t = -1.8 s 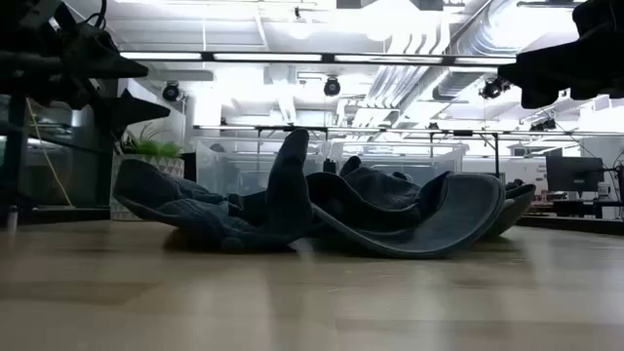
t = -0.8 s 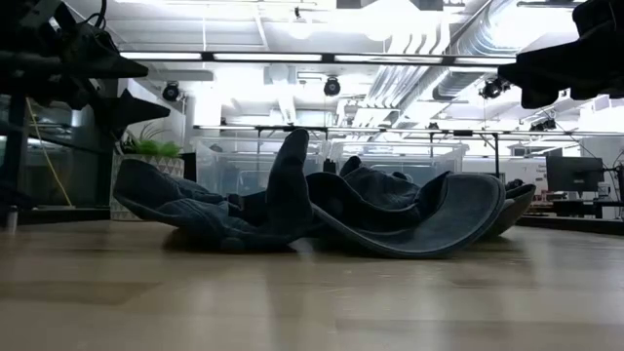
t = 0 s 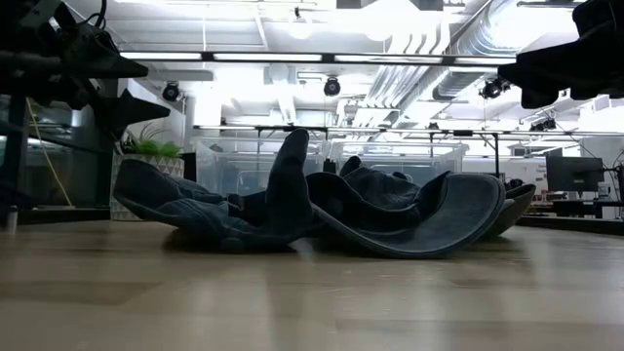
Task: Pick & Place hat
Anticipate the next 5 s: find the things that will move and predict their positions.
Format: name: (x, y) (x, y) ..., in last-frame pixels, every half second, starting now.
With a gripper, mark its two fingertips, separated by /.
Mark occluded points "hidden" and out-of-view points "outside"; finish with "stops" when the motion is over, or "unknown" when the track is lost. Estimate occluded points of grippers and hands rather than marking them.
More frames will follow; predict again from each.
robot's left gripper: (161, 109)/(146, 76) (163, 97)/(147, 60) (161, 130)/(161, 88) (139, 133)/(155, 90) (154, 145)/(185, 114) (175, 172)/(215, 146) (179, 191)/(223, 167) (198, 184)/(239, 157) (198, 207)/(241, 182) (215, 203)/(255, 177) (222, 202)/(260, 175)

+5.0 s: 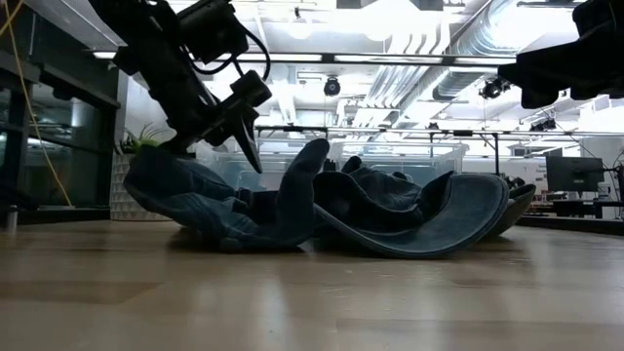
blue denim cap: (226, 202) (227, 204) (228, 206) (234, 199) (241, 192) (217, 158) (211, 117) (223, 78) (242, 71) (255, 108) (263, 138)
robot's left gripper: (222, 202)/(260, 175) (219, 201)/(258, 174) (226, 222)/(262, 197) (242, 210)/(243, 209) (249, 175)/(249, 175) (231, 141)/(231, 141) (229, 100)/(229, 100) (230, 72)/(230, 72) (243, 38)/(243, 38) (252, 98)/(252, 98) (264, 135)/(264, 135)

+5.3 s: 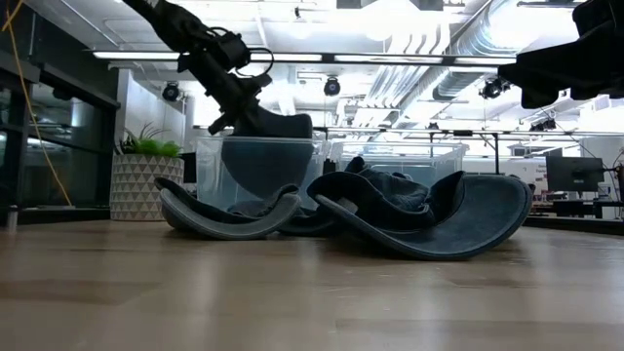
blue denim cap: (266, 152) (262, 180) (261, 185) stops
dark navy cap: (420, 214) (420, 214) (420, 214) (420, 214) (420, 214) (420, 214) (420, 214) (419, 214) (419, 214) (432, 214) (455, 216)
robot's left gripper: (265, 139)/(265, 138) (259, 143)/(267, 137) (265, 121)/(276, 112) (274, 95)/(284, 82) (287, 79)/(293, 61) (303, 110)/(317, 90) (295, 164)/(321, 143) (300, 206)/(327, 187) (309, 197)/(338, 174) (321, 189)/(352, 163) (333, 192)/(365, 166)

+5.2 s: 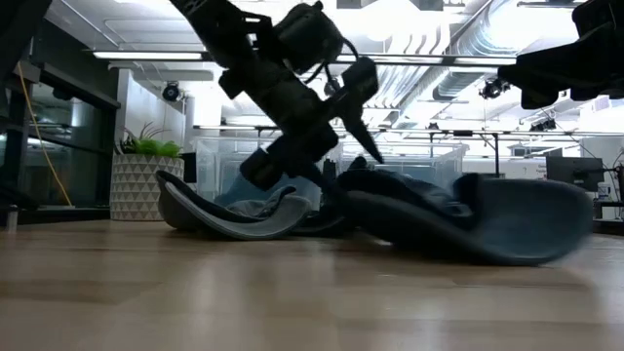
dark navy cap: (464, 216) (476, 217) (462, 215) (448, 213) (437, 210) (429, 206) (421, 205) (419, 204) (420, 203) (378, 189) (346, 177)
robot's left gripper: (348, 198)/(380, 169) (355, 205)/(385, 177) (368, 190)/(369, 189) (323, 193)/(323, 193) (336, 132)/(336, 132) (342, 138)/(342, 138) (344, 133)/(344, 133) (343, 131)/(343, 131) (340, 124)/(340, 124) (329, 105)/(329, 105) (326, 92)/(326, 92)
robot's right gripper: (514, 65)/(497, 74) (514, 65)/(497, 73) (514, 65)/(497, 73) (509, 69)/(495, 74) (502, 74)/(490, 77) (519, 48)/(502, 73) (503, 48)/(493, 75) (490, 73)/(482, 93) (432, 107)/(423, 120) (382, 118)/(369, 133) (382, 86)/(368, 100)

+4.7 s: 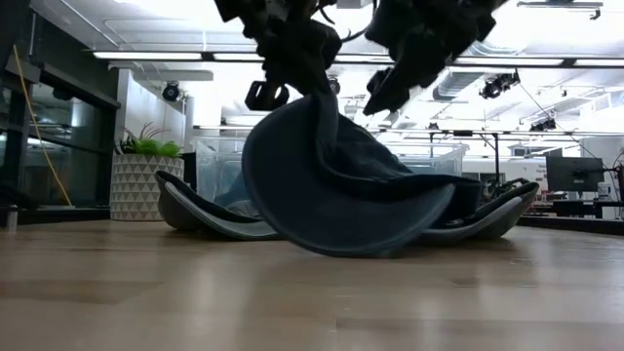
dark navy cap: (349, 180) (344, 175) (340, 175) (330, 174) (320, 173) (311, 169) (304, 154) (311, 150) (318, 147) (327, 147) (337, 142)
robot's left gripper: (324, 95)/(324, 95) (325, 92)/(325, 92) (320, 92)/(320, 92) (308, 90)/(308, 90) (300, 84)/(300, 84) (296, 76)/(296, 76) (302, 60)/(302, 60) (311, 55)/(311, 55) (311, 48)/(311, 48) (296, 45)/(296, 45) (261, 41)/(261, 41)
robot's right gripper: (377, 98)/(365, 113) (381, 85)/(368, 100) (362, 107)/(347, 120) (360, 111)/(342, 122) (379, 119)/(357, 131) (380, 137)/(357, 146) (374, 116)/(348, 131) (368, 116)/(349, 127) (359, 125)/(358, 126) (368, 134)/(368, 134) (366, 117)/(366, 117)

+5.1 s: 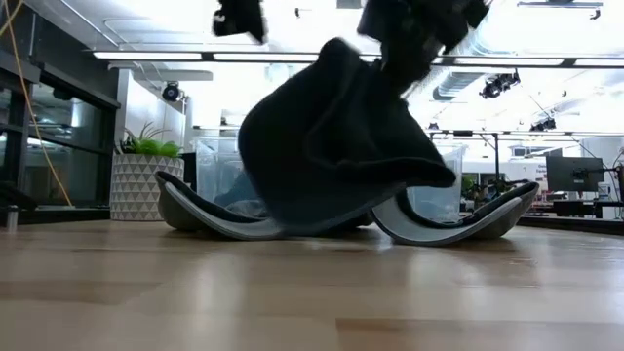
dark navy cap: (339, 140) (349, 78) (375, 20) hidden hidden hidden hidden hidden hidden hidden hidden
robot's left gripper: (259, 36)/(259, 36) (278, 48)/(281, 43) (302, 53)/(312, 36) (340, 45)/(353, 30) (354, 19)/(367, 2) outside outside outside outside outside (322, 9)/(322, 9)
robot's right gripper: (366, 103)/(366, 103) (378, 39)/(378, 39) outside outside outside outside outside outside outside outside outside

